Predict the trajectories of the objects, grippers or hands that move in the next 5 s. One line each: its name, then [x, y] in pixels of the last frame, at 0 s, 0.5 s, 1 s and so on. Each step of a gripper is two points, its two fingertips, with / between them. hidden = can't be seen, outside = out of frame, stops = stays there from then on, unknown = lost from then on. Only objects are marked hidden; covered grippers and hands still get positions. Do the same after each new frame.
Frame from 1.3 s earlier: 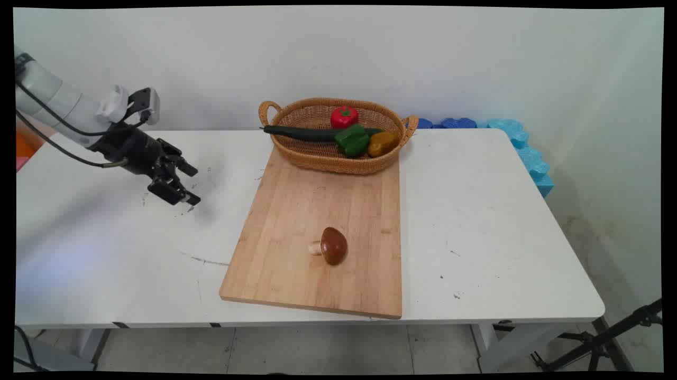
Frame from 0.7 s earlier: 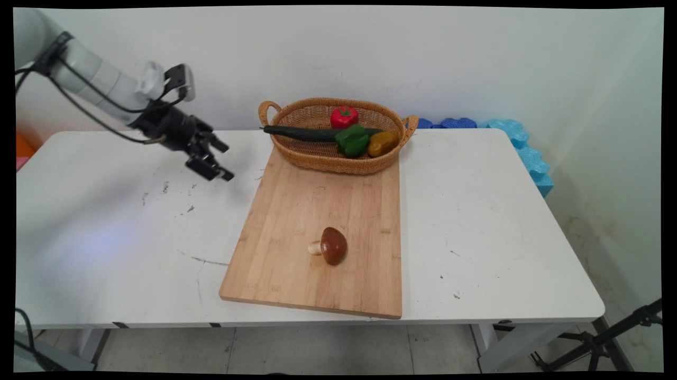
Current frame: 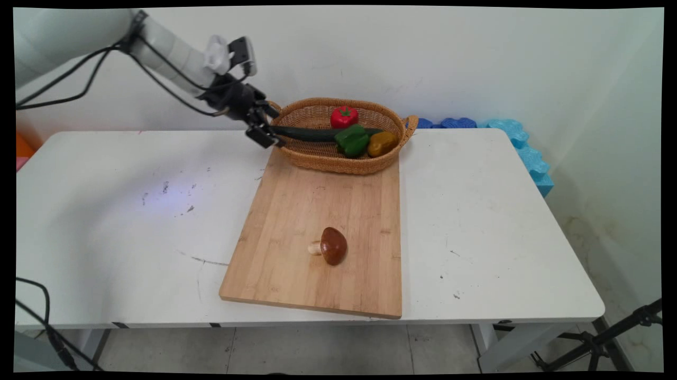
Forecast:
dark green cucumber: [325, 134] [325, 134] [325, 134] [325, 130] [326, 123] [327, 116] [323, 115] [316, 117] [310, 118] [301, 158] [292, 190]
black robot gripper: [281, 145]/[277, 115] [301, 138]/[301, 110] [314, 141]/[315, 114] [319, 140]/[320, 115] [321, 131]/[322, 112] [322, 123]/[323, 109] [318, 122]/[320, 109] [311, 124]/[314, 110] [305, 127]/[308, 112] [296, 166]/[298, 151] [288, 199]/[291, 183]

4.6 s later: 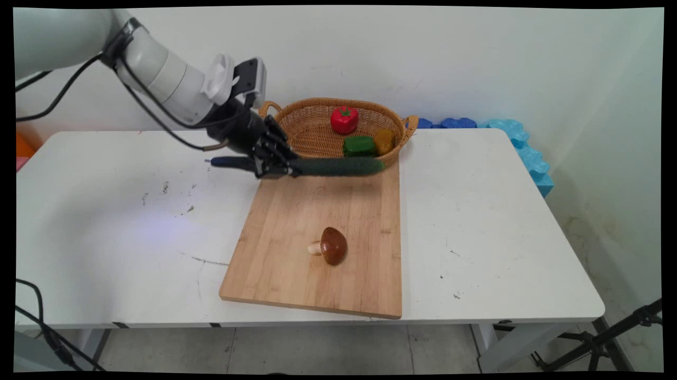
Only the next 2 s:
dark green cucumber: [299, 166] [290, 196] [295, 208] [301, 217] [306, 226]
black robot gripper: [294, 174]/[296, 158] [287, 205]/[290, 189] [292, 216]/[294, 199] [297, 225]/[299, 208] [301, 233]/[303, 215]

